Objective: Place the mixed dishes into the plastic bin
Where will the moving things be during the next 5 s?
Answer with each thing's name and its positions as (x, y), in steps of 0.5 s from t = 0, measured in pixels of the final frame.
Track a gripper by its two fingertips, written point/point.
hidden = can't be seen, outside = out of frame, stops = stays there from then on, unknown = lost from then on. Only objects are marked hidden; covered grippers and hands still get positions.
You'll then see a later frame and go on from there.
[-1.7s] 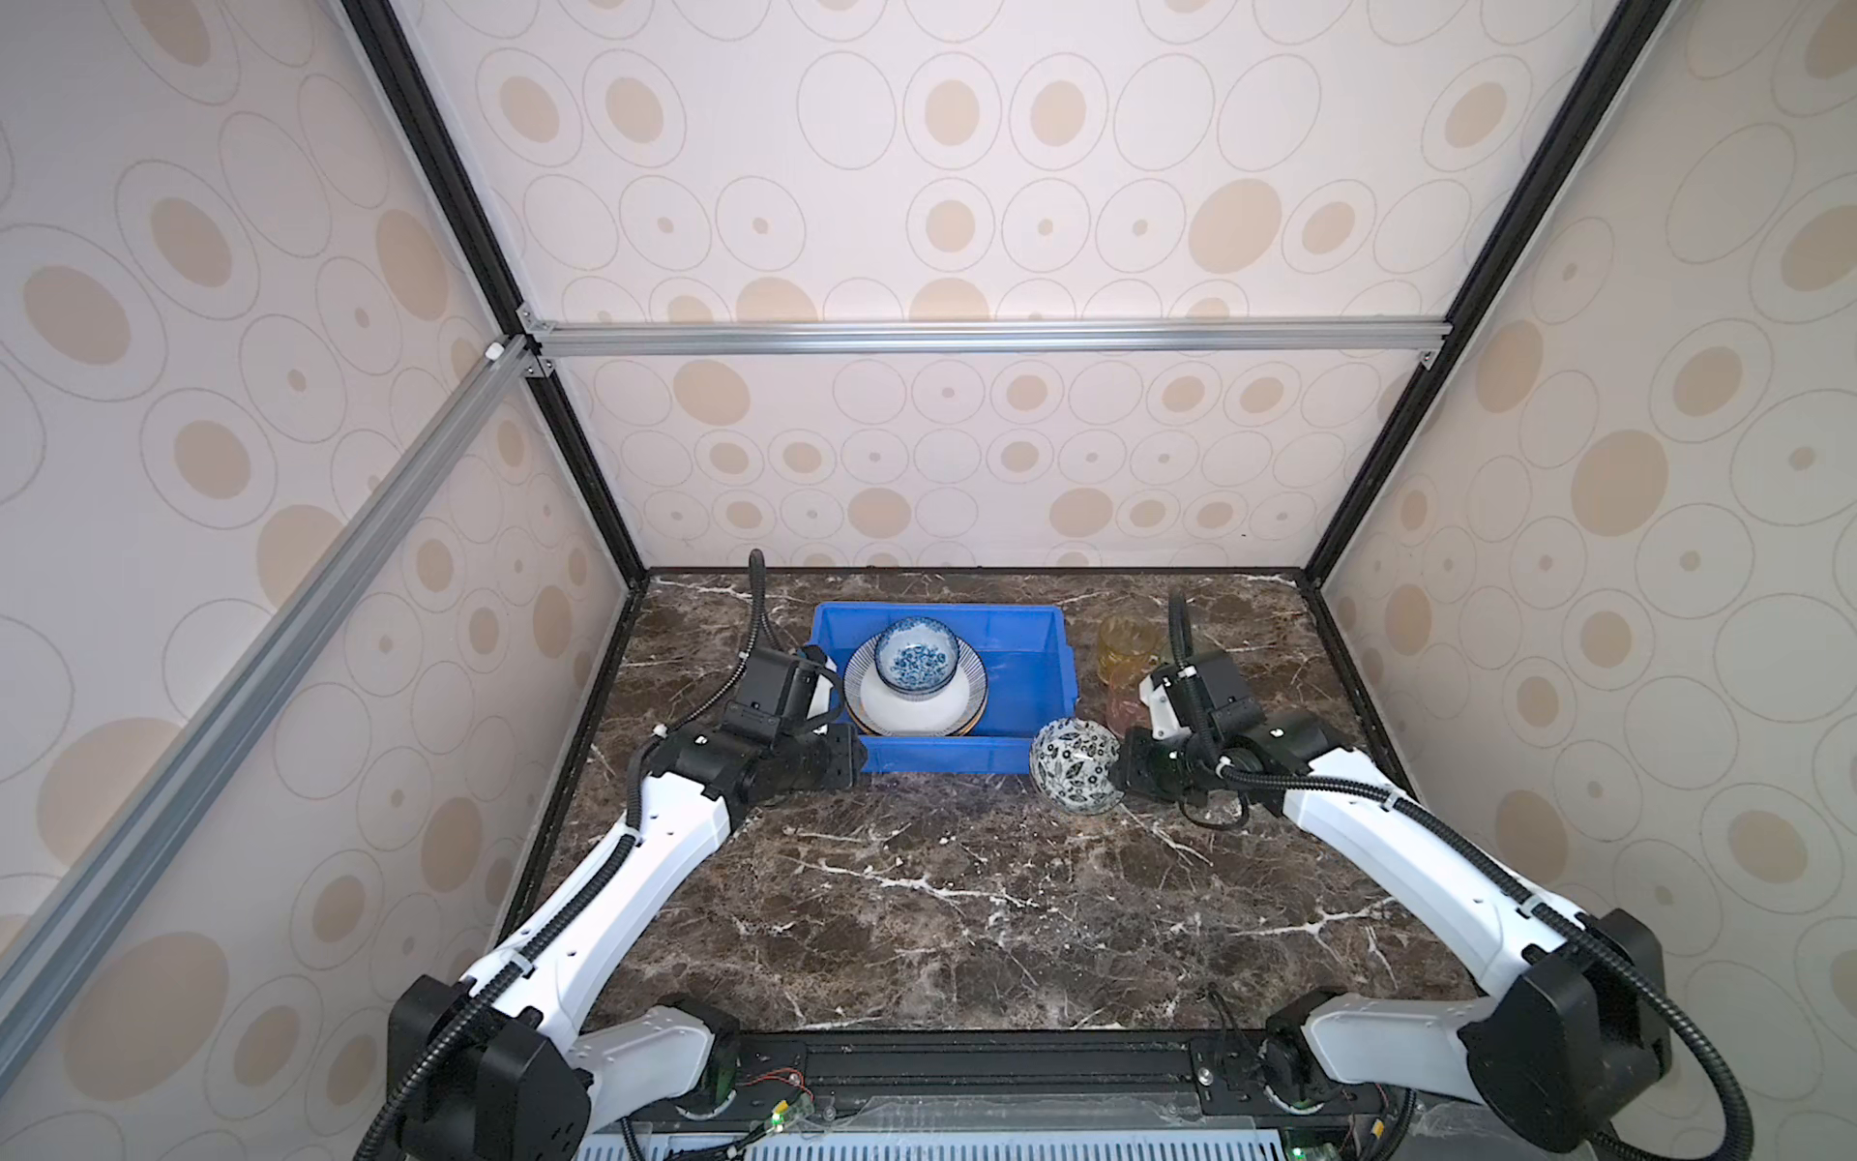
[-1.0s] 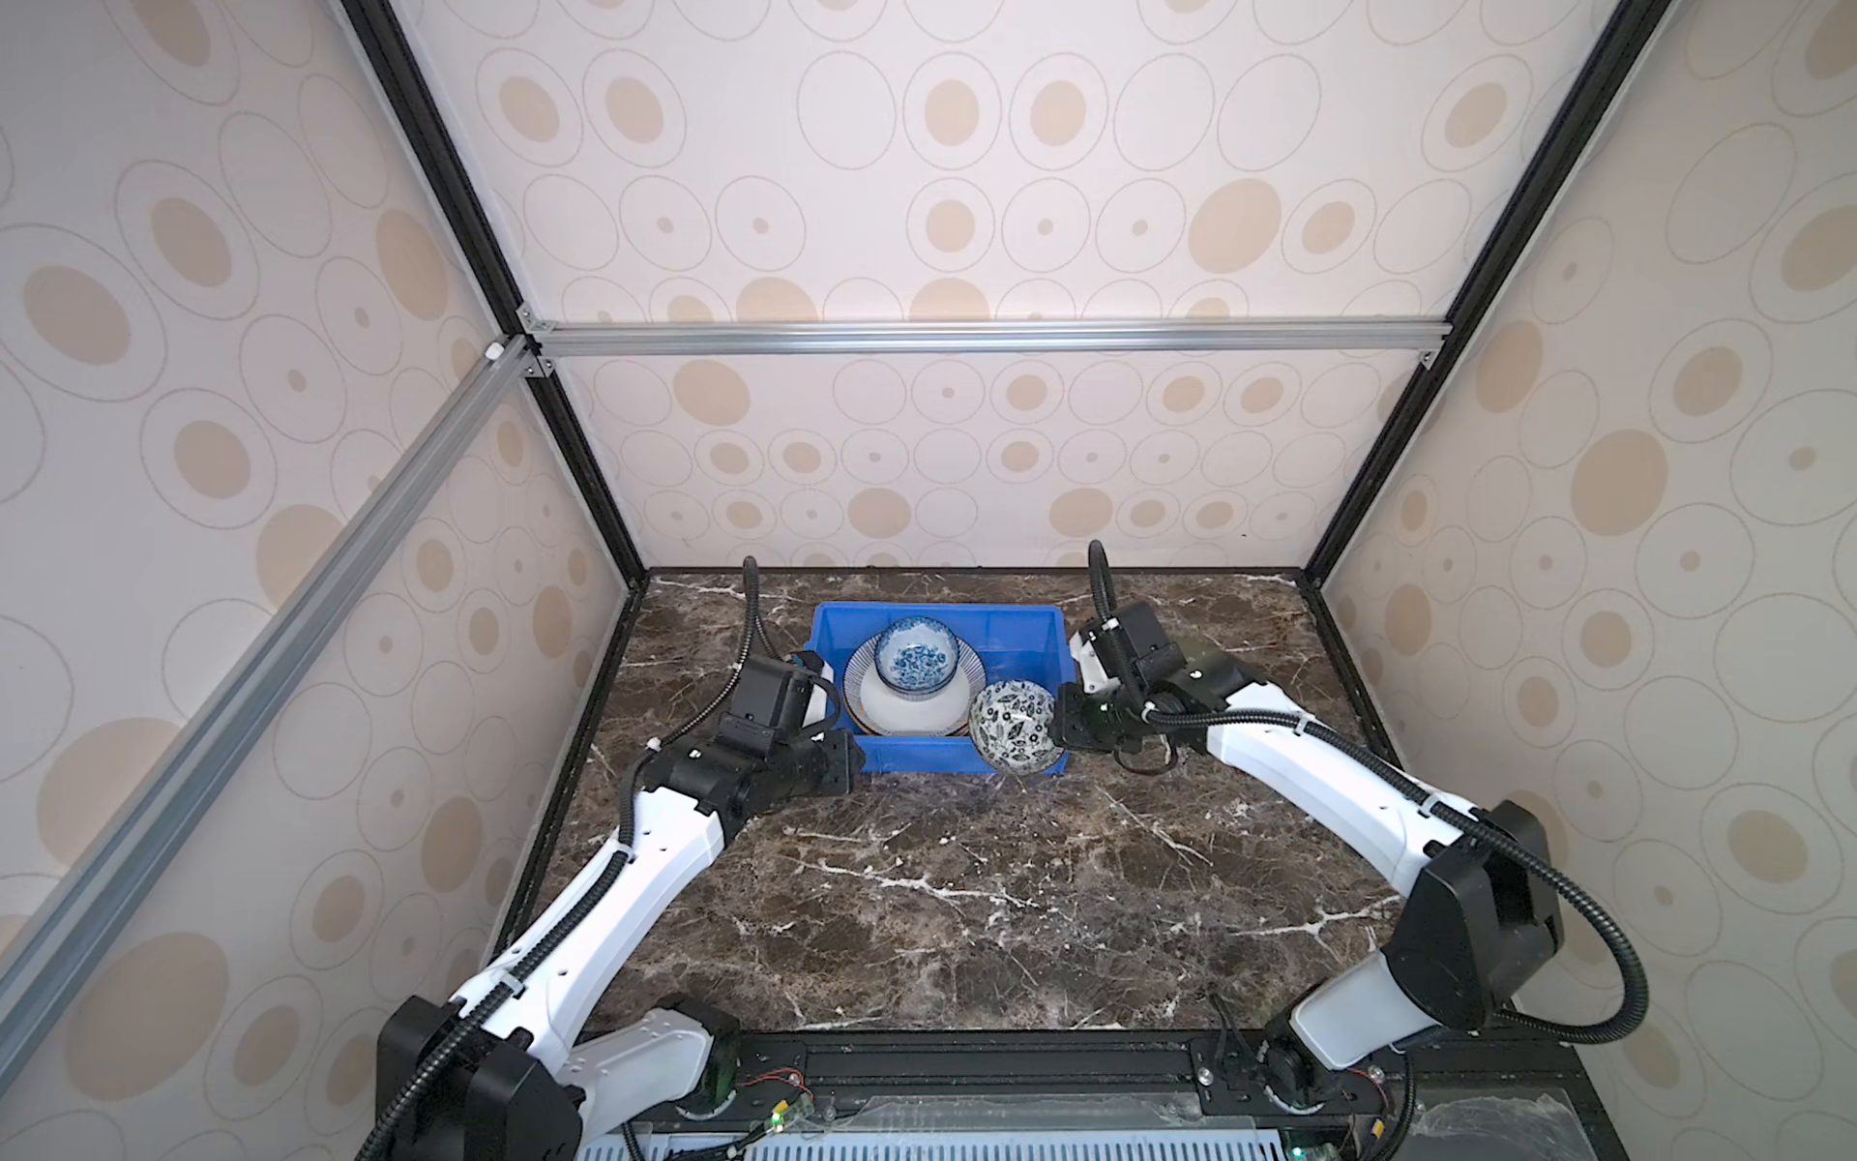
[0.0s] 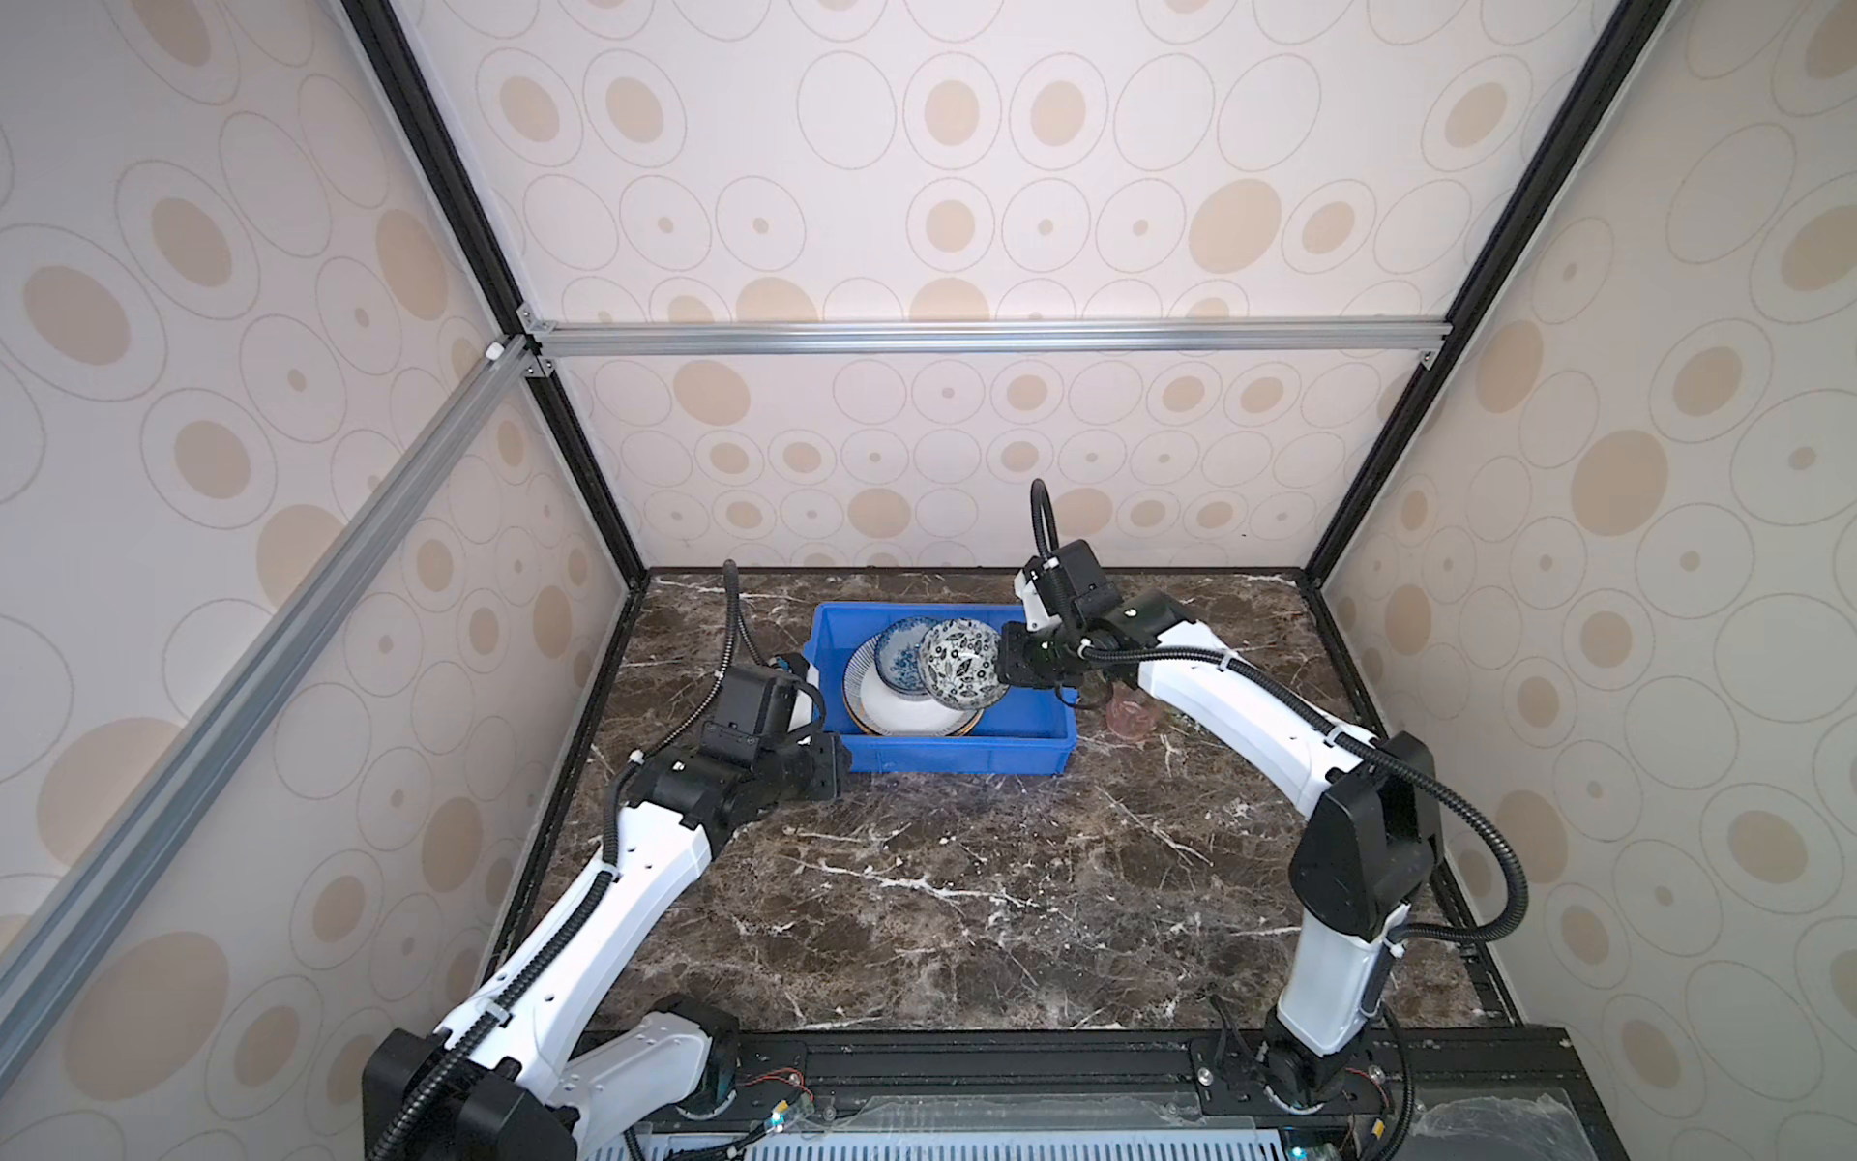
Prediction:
black and white patterned bowl: (960, 665) (940, 653) (924, 644) stops
robot's right gripper: (997, 668)/(999, 669) (974, 653)/(976, 654) (962, 649)/(965, 649) (958, 645)/(960, 645) stops

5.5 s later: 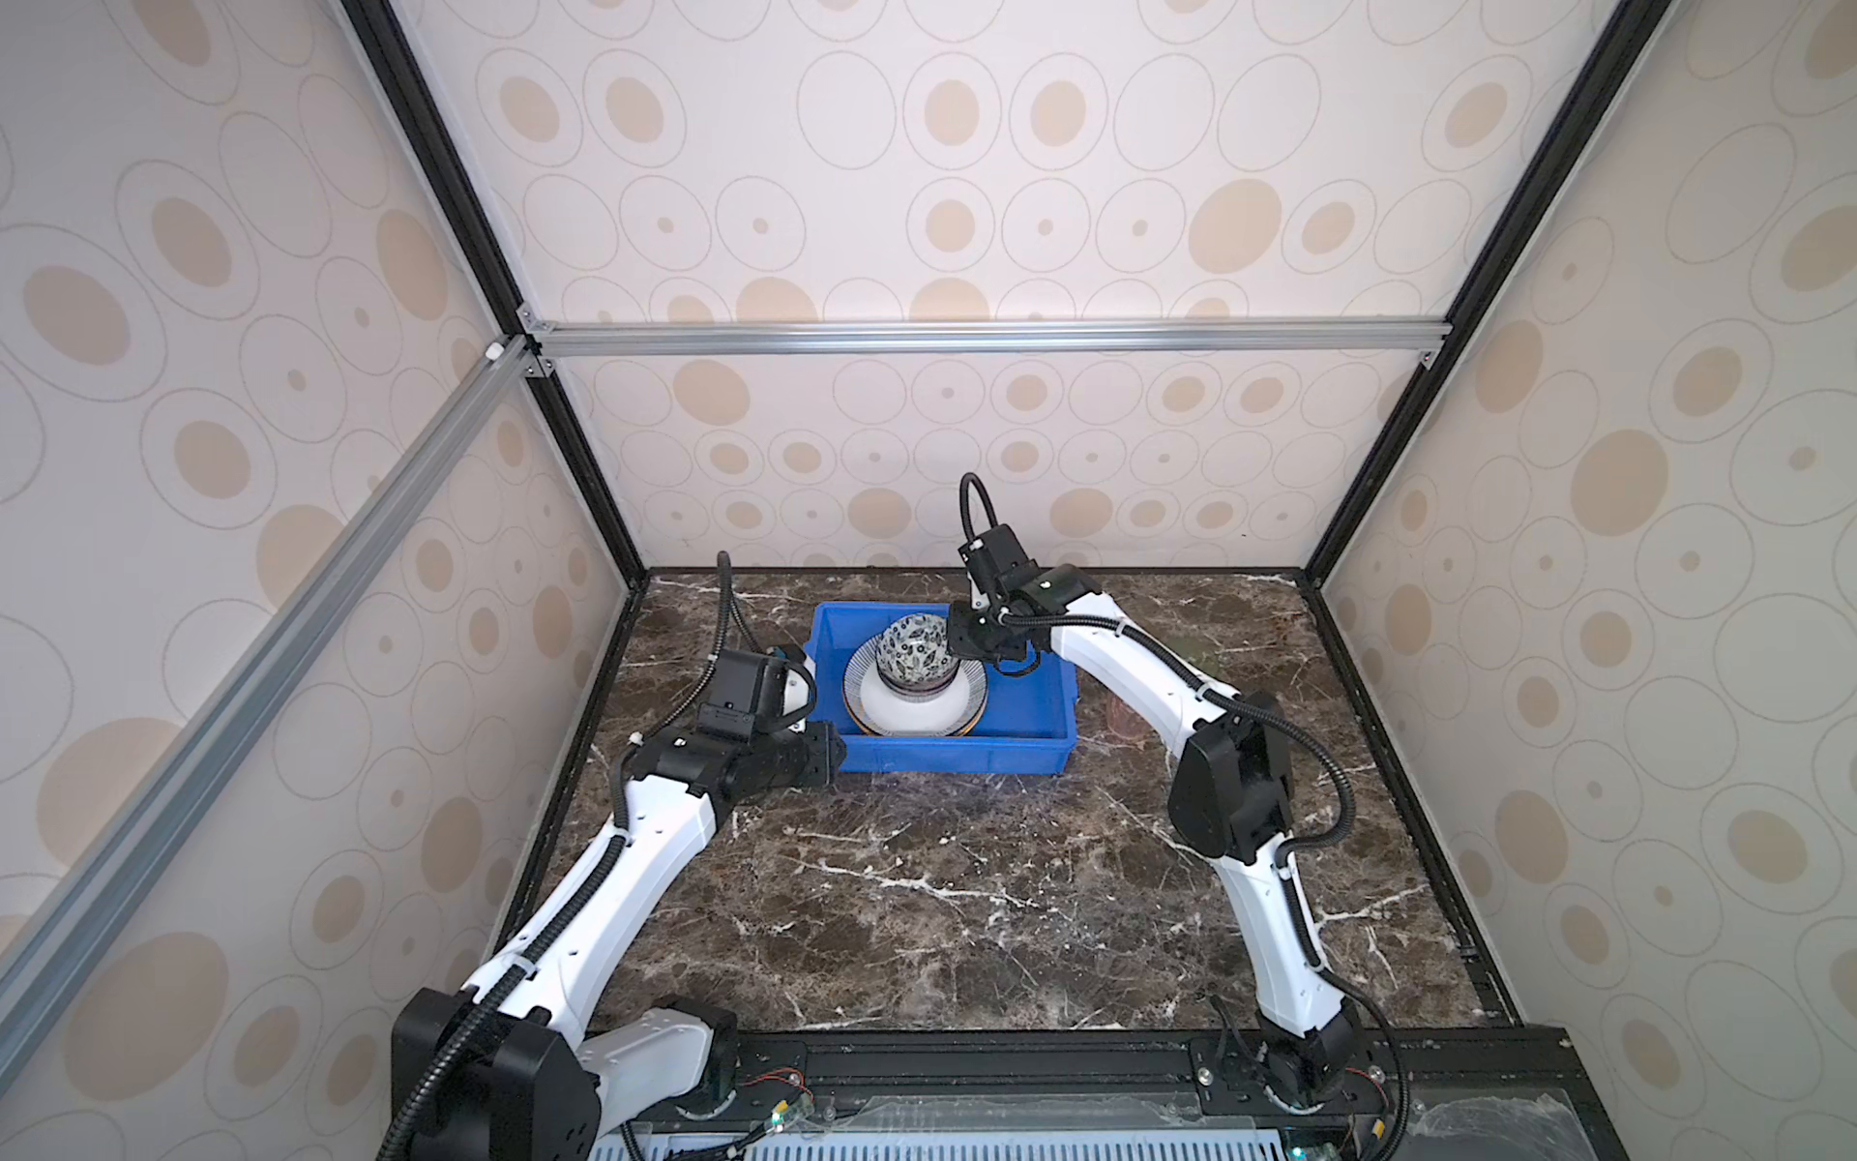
robot's left gripper: (816, 751)/(843, 747) (816, 752)/(843, 749) (814, 754)/(842, 750) (812, 756)/(840, 751) (811, 756)/(839, 750) (811, 758)/(839, 751) (812, 756)/(839, 748) (818, 769)/(846, 762) (849, 789)/(878, 786) stops
robot's right gripper: (954, 645)/(959, 646) (957, 649)/(959, 649) (960, 644)/(972, 646) (986, 650)/(1002, 651) (1028, 669)/(1046, 669) (1088, 684)/(1107, 686) (1132, 698)/(1152, 702) (1160, 707)/(1181, 713) (1165, 708)/(1186, 716) (1164, 701)/(1184, 711) (1157, 693)/(1176, 703)

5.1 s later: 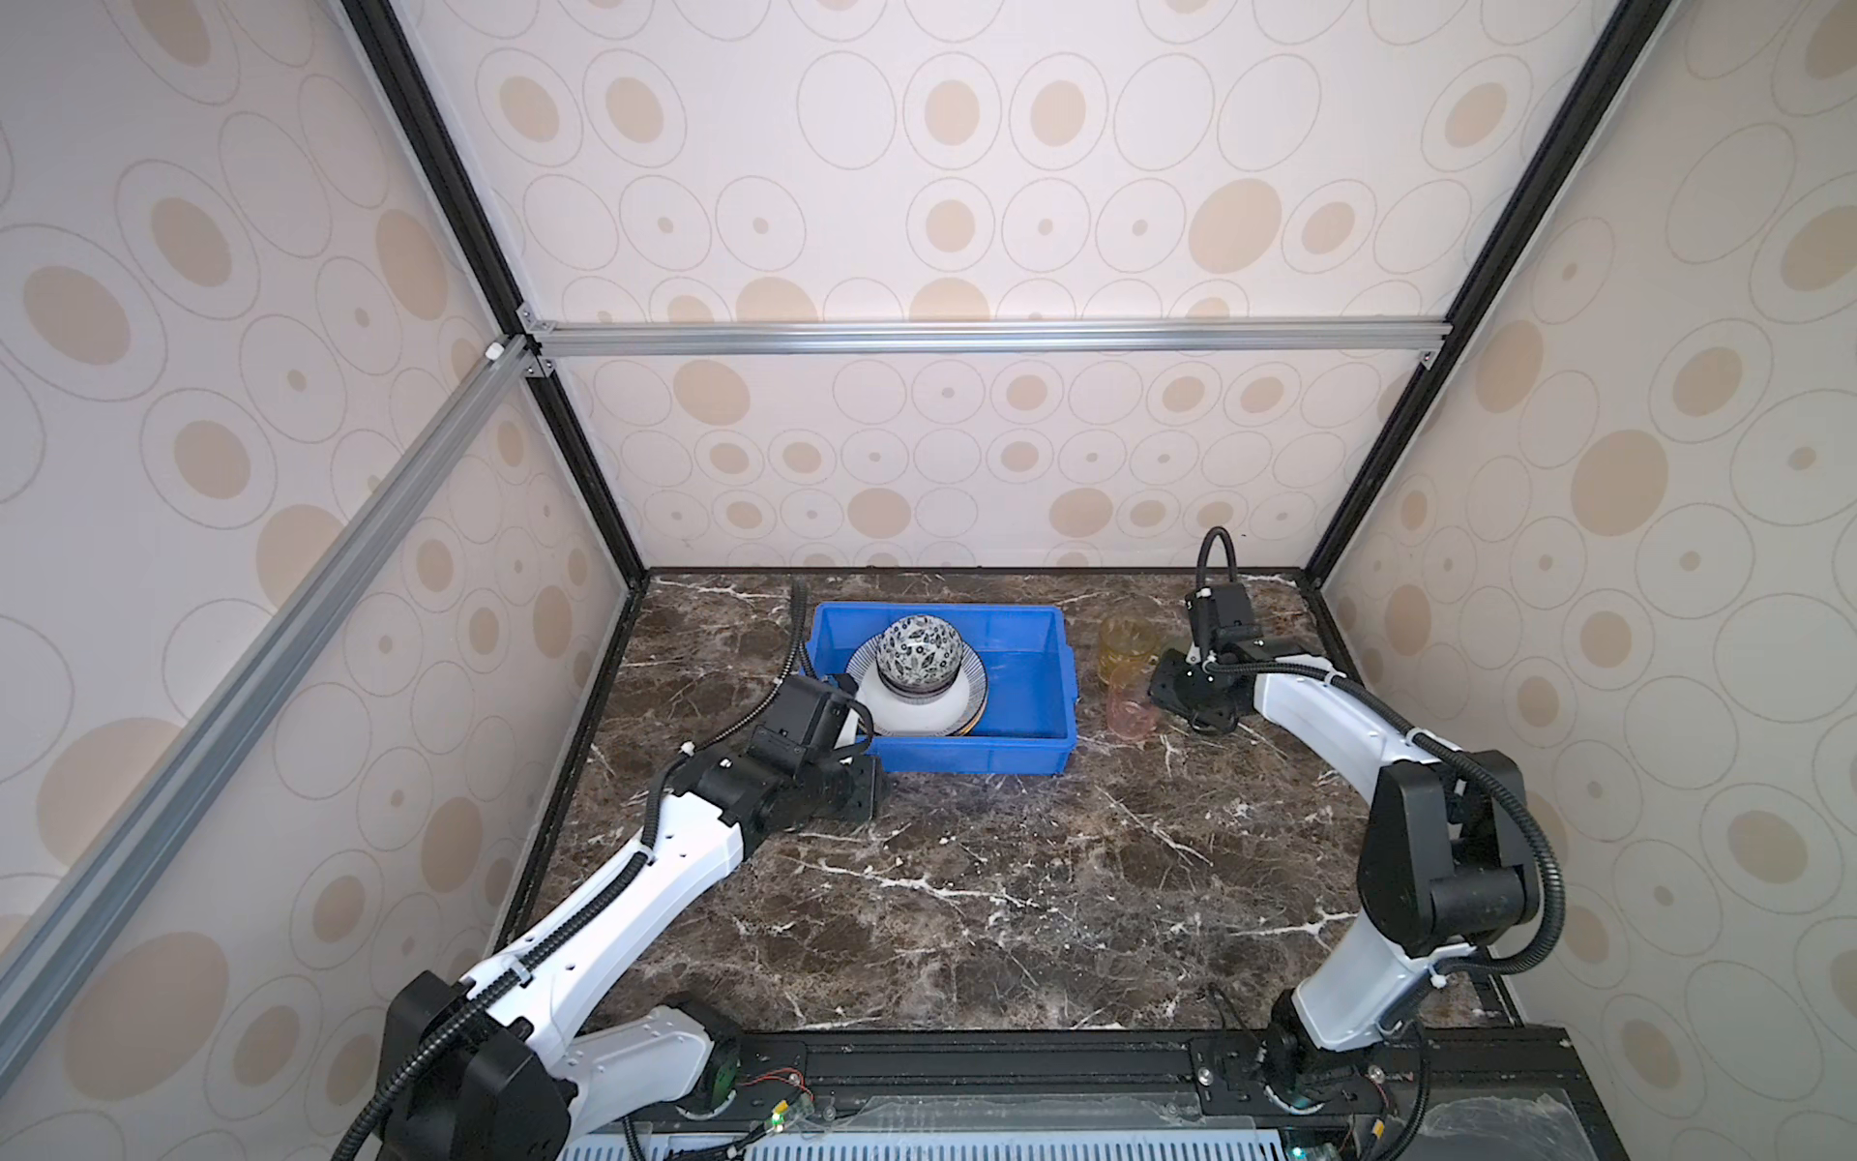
translucent pink cup: (1129, 711) (1128, 710) (1125, 706) (1123, 702) (1111, 685) (1095, 669) (1075, 651) (1046, 650) (1031, 645) (1022, 640) (1013, 636)
robot's right gripper: (1156, 693)/(1175, 703) (1155, 698)/(1170, 705) (1162, 704)/(1162, 705) (1164, 699)/(1164, 699) (1153, 686)/(1153, 686) (1135, 664)/(1135, 664) (1114, 648)/(1114, 648) (1081, 650)/(1081, 650) (1067, 643)/(1067, 643) (1058, 635)/(1058, 635) (1047, 631)/(1047, 631)

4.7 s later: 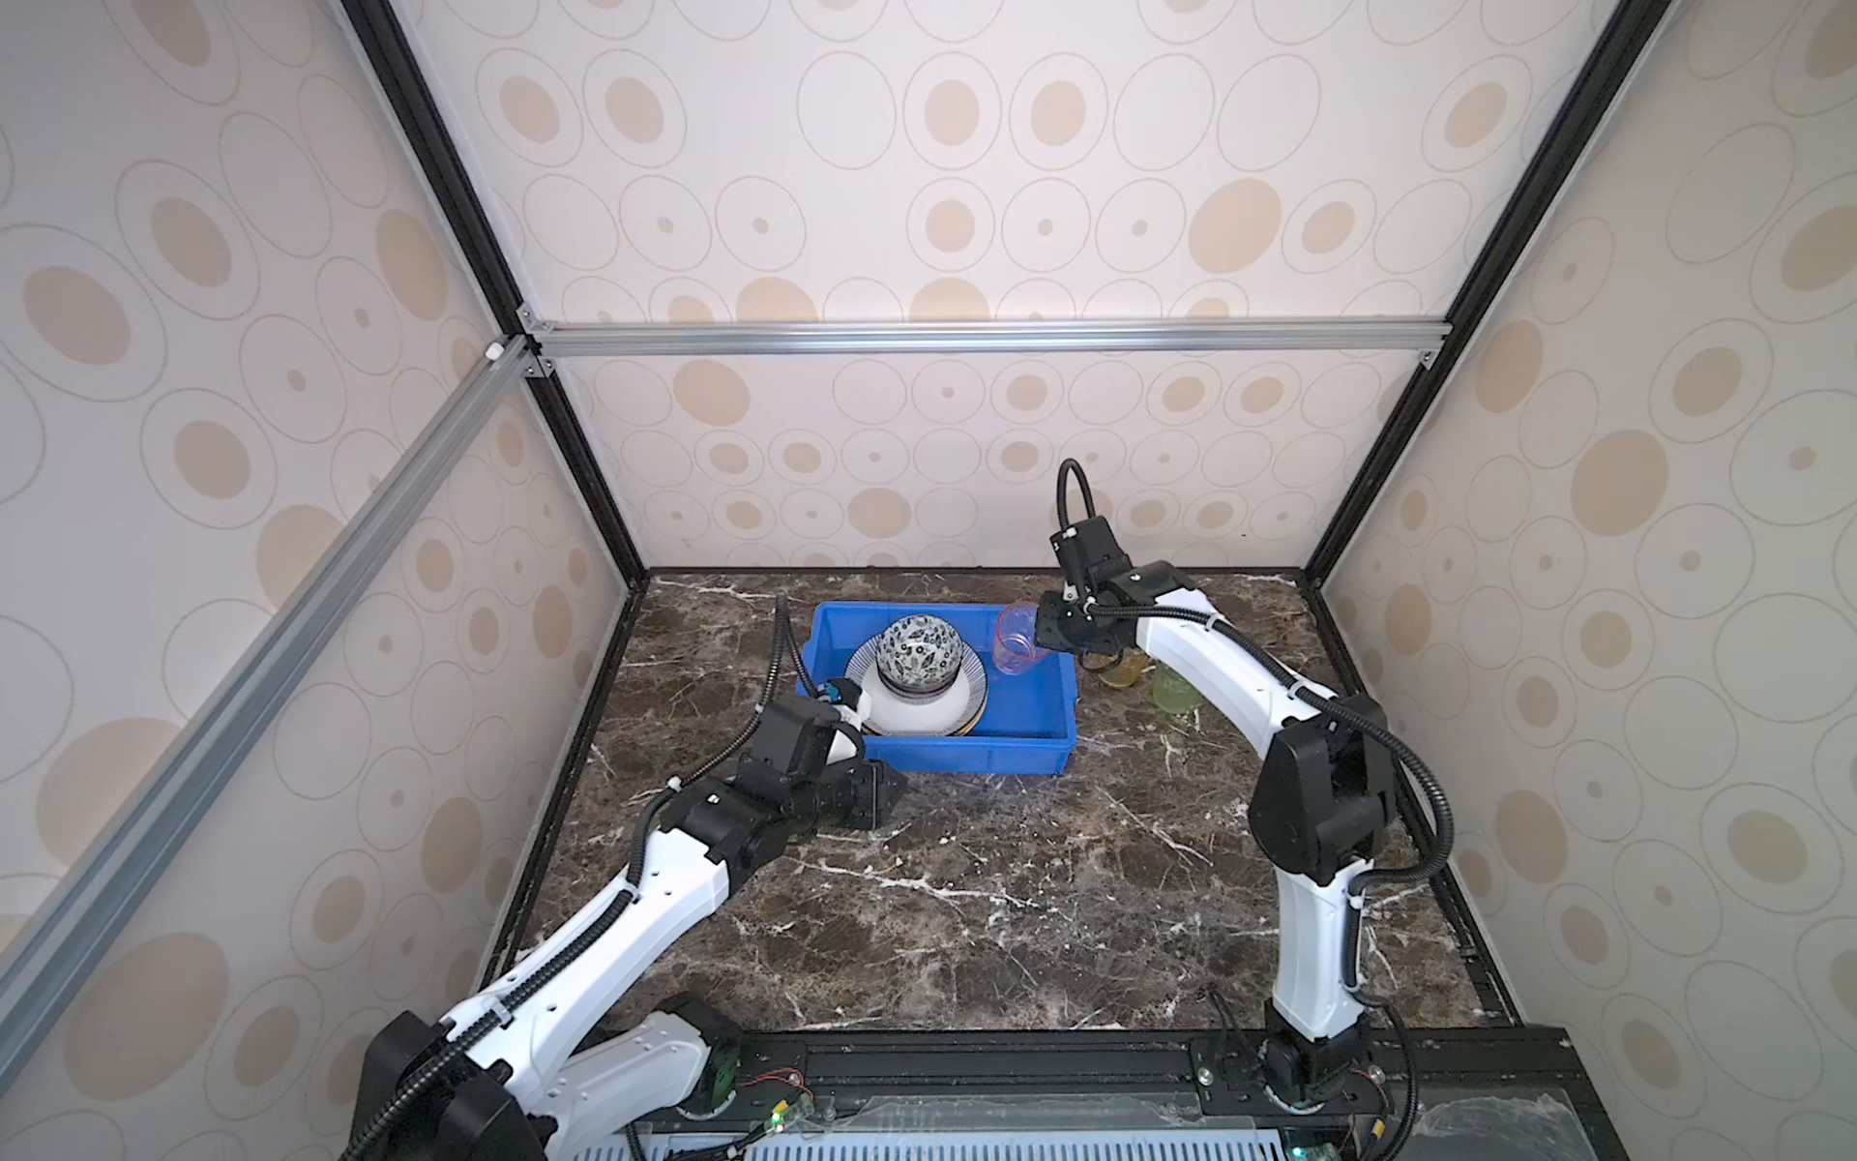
robot's right gripper: (1052, 634)/(1052, 634) (1046, 633)/(1046, 633) (1045, 638)/(1045, 638) (1044, 636)/(1044, 636) (1042, 635)/(1047, 635) (1043, 632)/(1051, 633) (1039, 632)/(1052, 634) (1052, 616)/(1068, 618) (1085, 630)/(1102, 634) (1115, 646)/(1133, 651) (1128, 678)/(1148, 682)

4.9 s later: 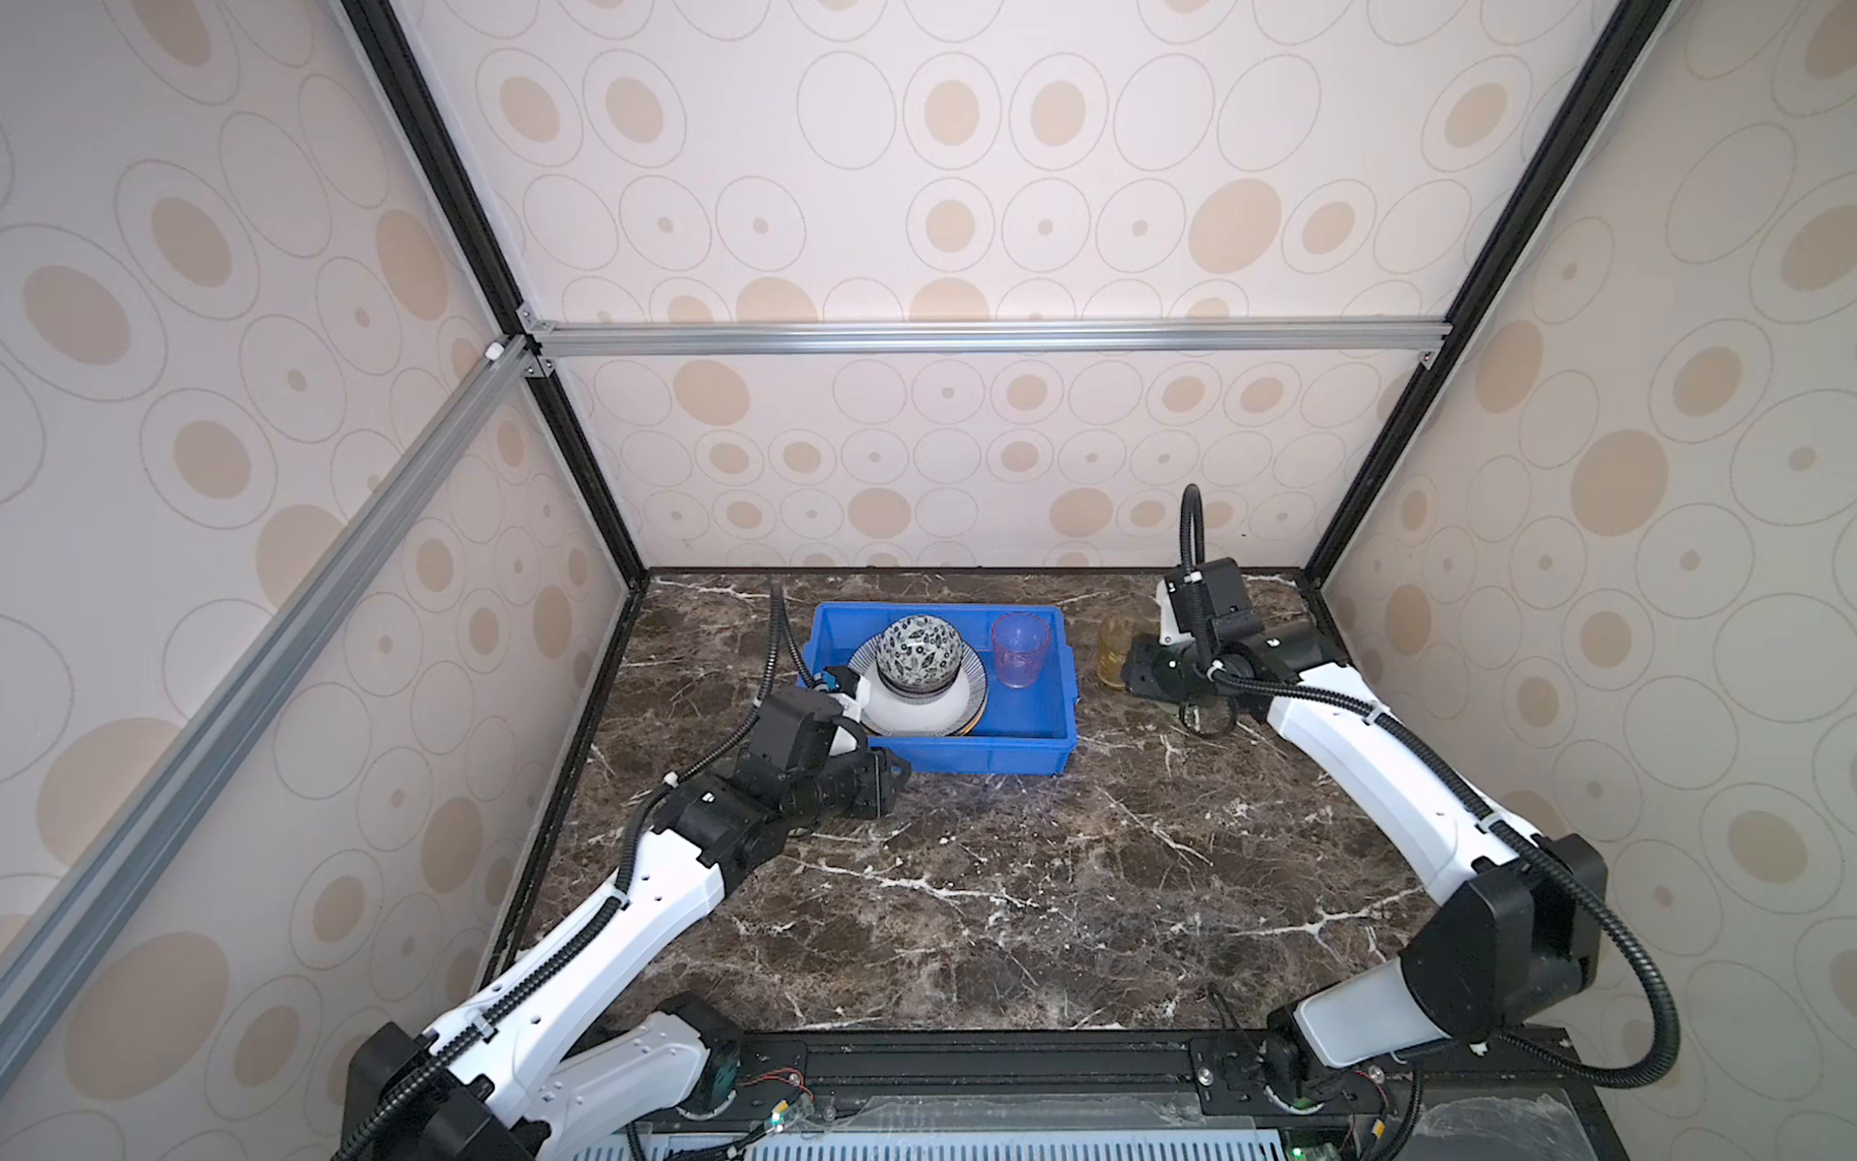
robot's left gripper: (881, 768)/(910, 767) (904, 769)/(933, 767) (928, 740)/(957, 739) (903, 706)/(933, 704) (901, 696)/(931, 695) (901, 697)/(932, 696) (901, 696)/(931, 695) (901, 695)/(931, 694) (893, 693)/(924, 692) (871, 704)/(902, 702) (874, 717)/(904, 715)
robot's right gripper: (1125, 671)/(1145, 675) (1179, 700)/(1200, 706) (1221, 701)/(1240, 709) (1226, 699)/(1245, 710) (1216, 668)/(1235, 680) (1216, 660)/(1234, 671) (1212, 667)/(1227, 677) (1210, 675)/(1221, 682) (1209, 685)/(1210, 686) (1186, 667)/(1186, 667) (1199, 666)/(1200, 667)

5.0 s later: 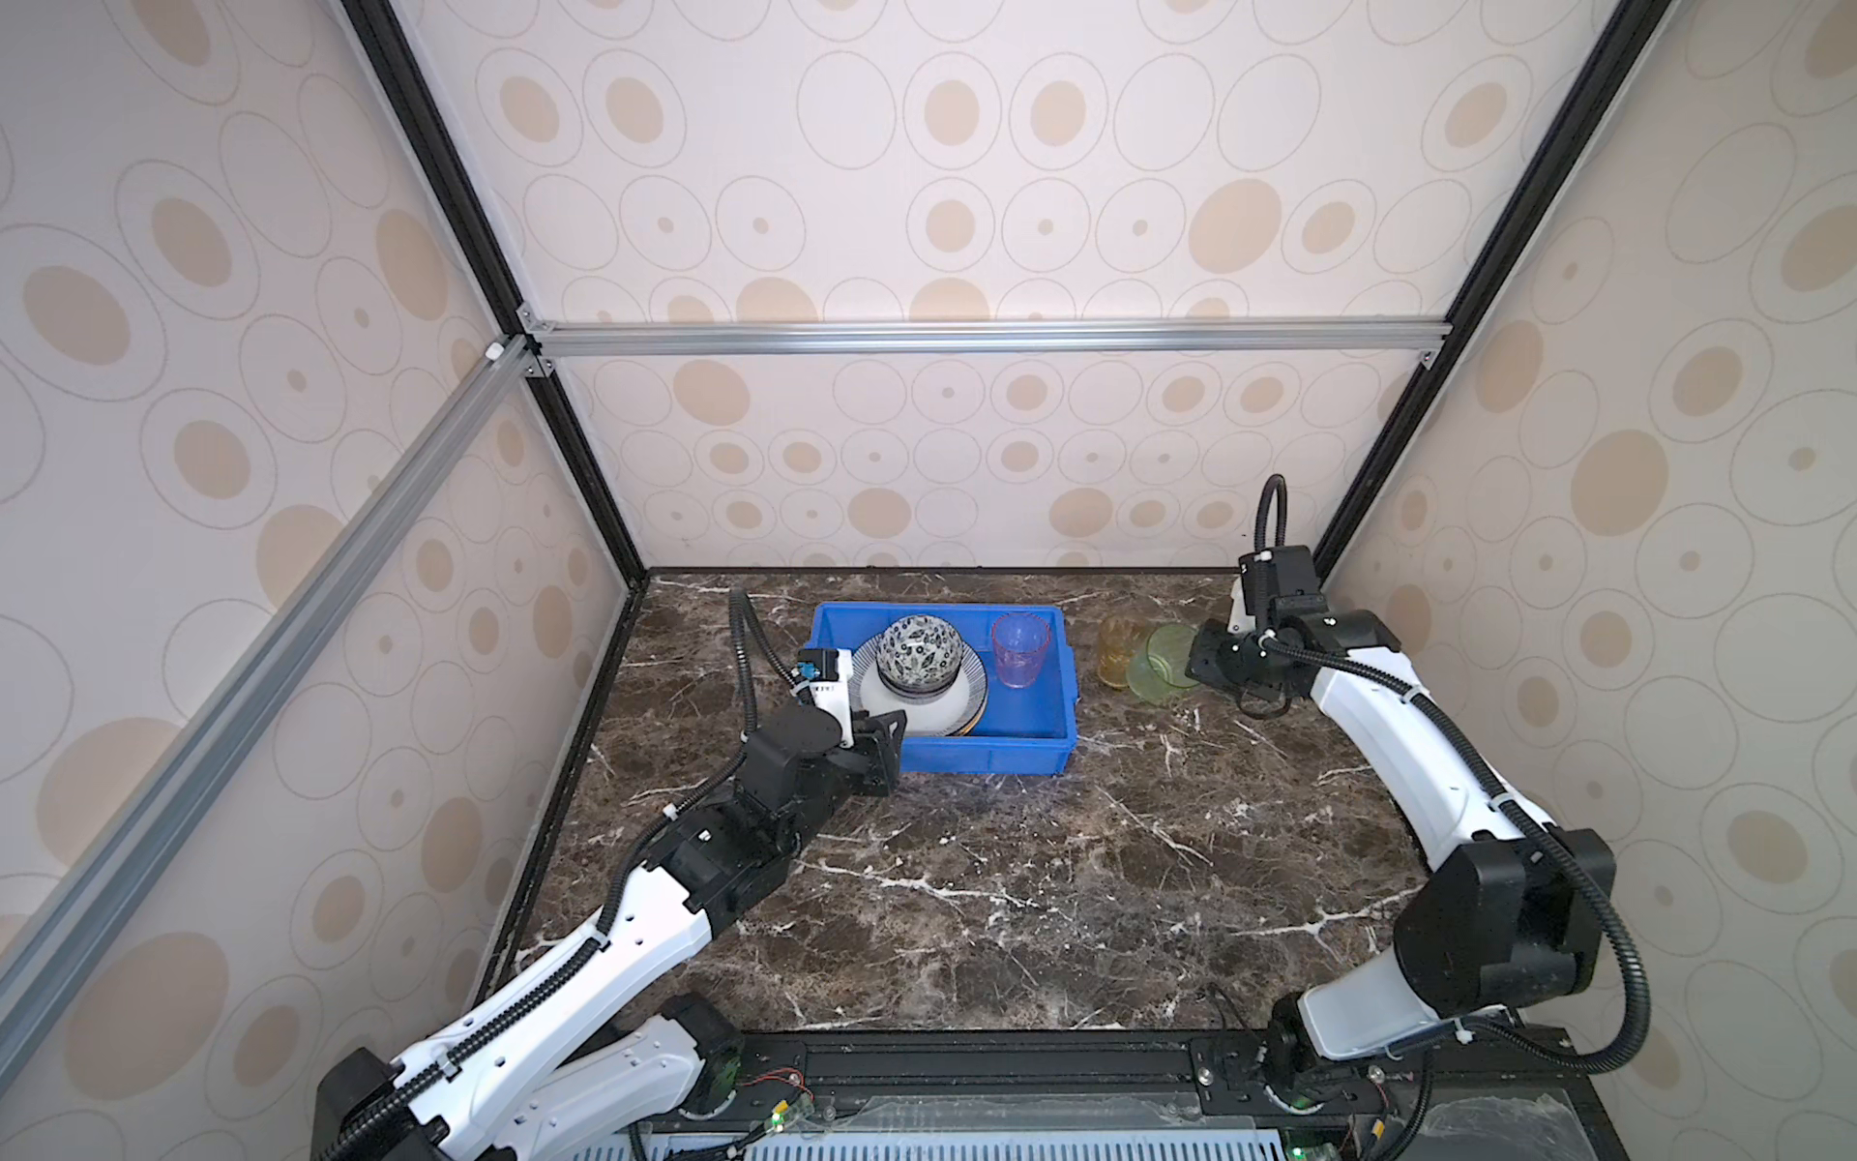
translucent green cup: (1166, 662) (1117, 627) (1073, 610) (1047, 596) (1024, 583) (1030, 597) (1027, 613) stops
robot's left gripper: (873, 717)/(903, 715) (878, 730)/(909, 728) (874, 736)/(905, 733) (867, 737)/(898, 735) (865, 739)/(896, 737) (861, 738)/(891, 735) (859, 739)/(890, 736) (857, 743)/(889, 740) stops
robot's right gripper: (1200, 667)/(1201, 667) (1157, 628)/(1158, 629) (1095, 611)/(1096, 611) (1071, 589)/(1072, 589) (1054, 581)/(1055, 581) (1061, 591)/(1062, 591) (1059, 605)/(1060, 605) stops

